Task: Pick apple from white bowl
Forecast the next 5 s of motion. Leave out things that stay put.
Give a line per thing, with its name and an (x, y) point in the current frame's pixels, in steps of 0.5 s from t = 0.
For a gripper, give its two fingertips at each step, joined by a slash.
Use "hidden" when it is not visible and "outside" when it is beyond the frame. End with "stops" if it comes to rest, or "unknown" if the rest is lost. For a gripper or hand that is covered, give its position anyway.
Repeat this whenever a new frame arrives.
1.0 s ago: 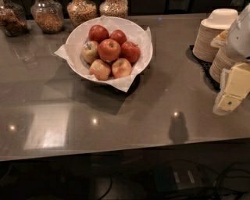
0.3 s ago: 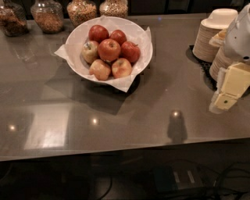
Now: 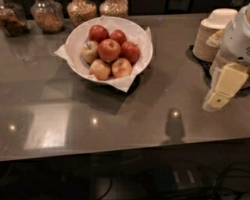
robot gripper: (207, 108)/(207, 42) (175, 93)/(185, 33) (147, 79)/(163, 24) (133, 74)/(148, 25) (123, 70)/(137, 25) (118, 61)/(126, 32) (116, 53)/(119, 37) (110, 56)/(116, 33) (107, 63)/(114, 29) (105, 62)/(110, 33) (103, 64)/(108, 36)

